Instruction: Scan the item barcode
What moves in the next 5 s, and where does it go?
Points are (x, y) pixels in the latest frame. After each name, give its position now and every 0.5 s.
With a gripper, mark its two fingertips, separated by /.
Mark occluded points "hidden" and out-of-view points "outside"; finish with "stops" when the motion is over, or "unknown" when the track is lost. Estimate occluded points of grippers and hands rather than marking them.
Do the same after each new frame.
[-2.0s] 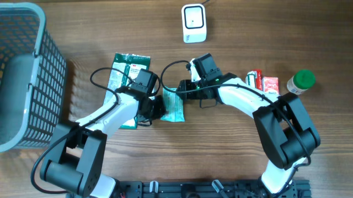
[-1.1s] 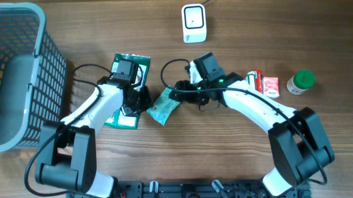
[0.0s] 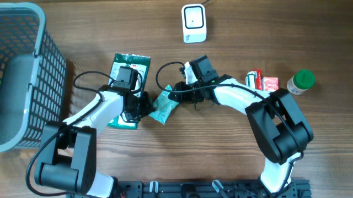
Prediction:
small mint-green wipes packet: (165, 105) (167, 102) (173, 76) (196, 29) (200, 8) (190, 4) (187, 7) (218, 59) (230, 99) (243, 107) (255, 109)
small pink-red tissue pack: (270, 87) (270, 87) (270, 87) (270, 87) (270, 87) (270, 87) hidden (270, 87) (270, 87) (274, 84) (279, 81)
robot's left gripper: (149, 113)/(152, 112) (148, 112)/(150, 111) (92, 79)/(115, 64) stops
robot's right gripper: (169, 97)/(177, 97) (172, 96)/(174, 96) (183, 71)/(184, 71) (207, 19)/(207, 18) outside (192, 6)/(192, 5) (189, 16)/(189, 15) (222, 47)/(222, 46) (227, 74)/(243, 65) (207, 101)/(218, 101) (223, 94)/(237, 93)

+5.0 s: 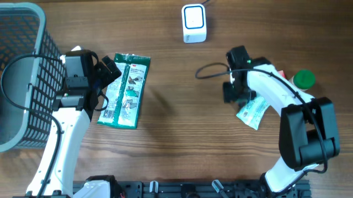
large green 3M package: (125, 91) (125, 91) (129, 92) (142, 96) (159, 99) (166, 101) (169, 103) (173, 104) (169, 105) (168, 105) (167, 78)
robot's left gripper: (89, 79)/(112, 64) (89, 72)/(111, 56) (107, 86)/(111, 84) (143, 95)/(147, 93) (138, 96)/(142, 95) (145, 116)/(149, 115) (146, 112)/(151, 111) (155, 113)/(158, 112) (156, 113)/(159, 112) (156, 112)/(158, 112) (118, 89)/(129, 85)
robot's right gripper: (226, 98)/(240, 97) (192, 73)/(213, 76) (193, 72)/(215, 75) (194, 73)/(215, 76) (187, 93)/(191, 94) (178, 106)/(190, 107) (179, 106)/(195, 108) (178, 108)/(193, 110) (166, 111)/(176, 113) (164, 111)/(168, 111) (169, 112)/(169, 112)

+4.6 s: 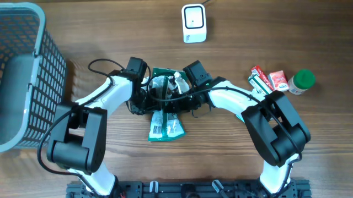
large green 3M package: (168, 105) (167, 72) (167, 52) hidden (183, 3) (181, 6) (181, 8) (214, 43) (226, 77) (221, 85) (221, 85)
robot's left gripper: (155, 112)/(157, 111) (112, 86)/(128, 80) (103, 83)/(127, 74) stops
robot's right gripper: (166, 111)/(166, 111) (172, 105)/(173, 105) (182, 30)/(183, 29) outside (182, 6)/(182, 5) (182, 13)/(182, 12) (179, 18)/(180, 18) (216, 25)/(217, 25) (223, 90)/(250, 88) (217, 58)/(244, 57) (220, 44)/(249, 44)

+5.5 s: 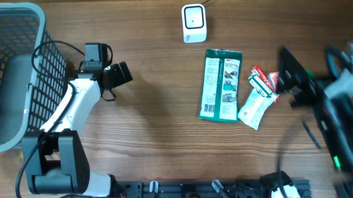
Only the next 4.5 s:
robot's left gripper: (103, 83)/(127, 74) (103, 83)/(127, 74) (103, 83)/(127, 74) (103, 83)/(127, 74) (103, 83)/(127, 74) (84, 61)/(111, 51) (45, 105)/(80, 99) (47, 98)/(81, 97) (82, 100)/(108, 95) (89, 104)/(118, 103)
robot's right gripper: (282, 47)/(325, 46) (292, 103)/(333, 100) (259, 98)/(295, 92) (248, 102)/(277, 99) stops

